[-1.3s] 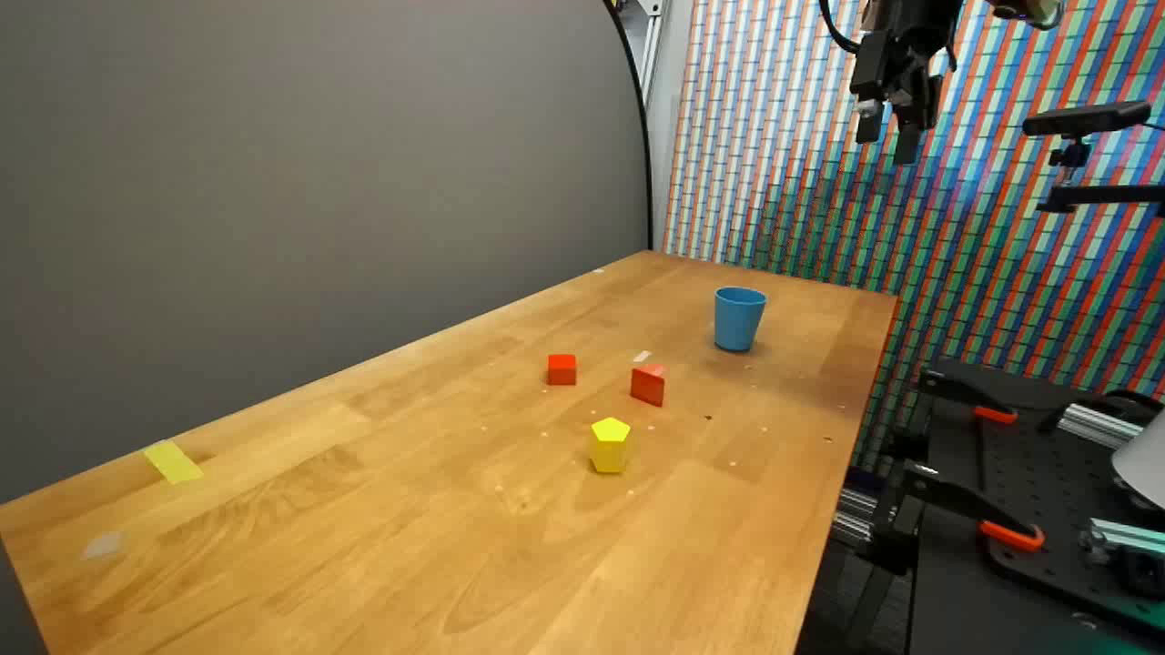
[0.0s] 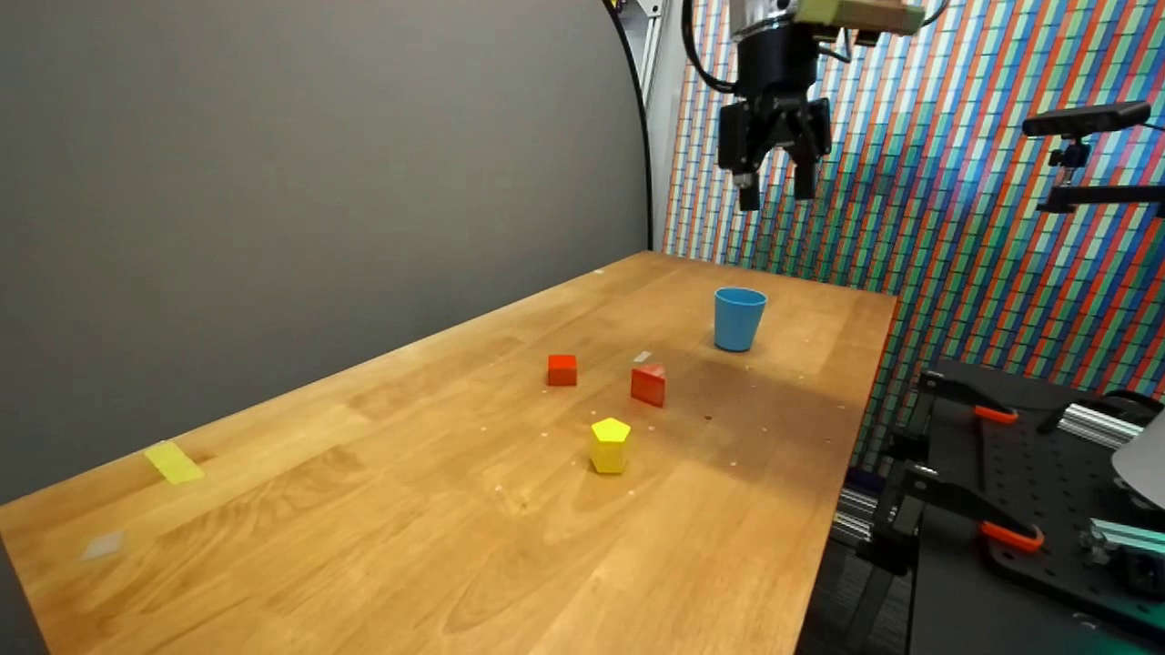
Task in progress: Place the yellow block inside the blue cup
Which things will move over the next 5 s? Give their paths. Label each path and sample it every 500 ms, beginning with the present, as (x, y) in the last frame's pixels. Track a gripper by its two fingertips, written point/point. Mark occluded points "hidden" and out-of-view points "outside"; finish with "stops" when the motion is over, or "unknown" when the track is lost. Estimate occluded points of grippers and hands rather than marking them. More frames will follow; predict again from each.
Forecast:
yellow pentagonal block: (610, 446) (610, 446) (610, 446) (610, 446) (610, 446) (606, 397) (602, 349) (613, 311) (656, 295) (699, 279) (722, 274)
gripper: (803, 199)/(754, 210) (699, 275)/(653, 306) (622, 363)/(578, 405) (619, 397)/(572, 440) (631, 413)/(584, 456) (648, 441)/(617, 472) (637, 431)/(617, 448) (636, 296)/(614, 303) (718, 239)/(695, 241) (733, 271)/(710, 270) (731, 297)/(709, 295)

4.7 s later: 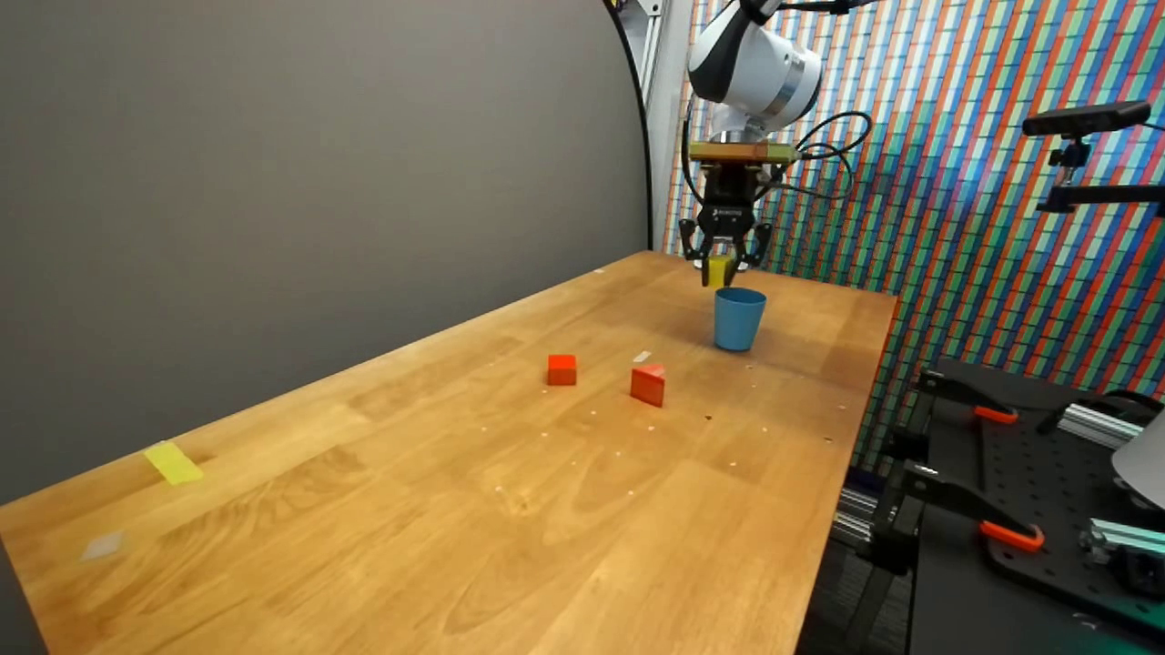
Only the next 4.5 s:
yellow pentagonal block: (719, 271) (724, 276) (732, 280) (743, 281) (754, 282) hidden hidden hidden hidden hidden
gripper: (731, 291)/(708, 289) (733, 296)/(712, 293) (741, 299)/(720, 296) (752, 298)/(729, 294) (765, 300)/(741, 296) (784, 294)/(726, 284) (793, 244)/(728, 247) (819, 142)/(759, 165) (793, 60)/(758, 82) (764, 61)/(744, 79)

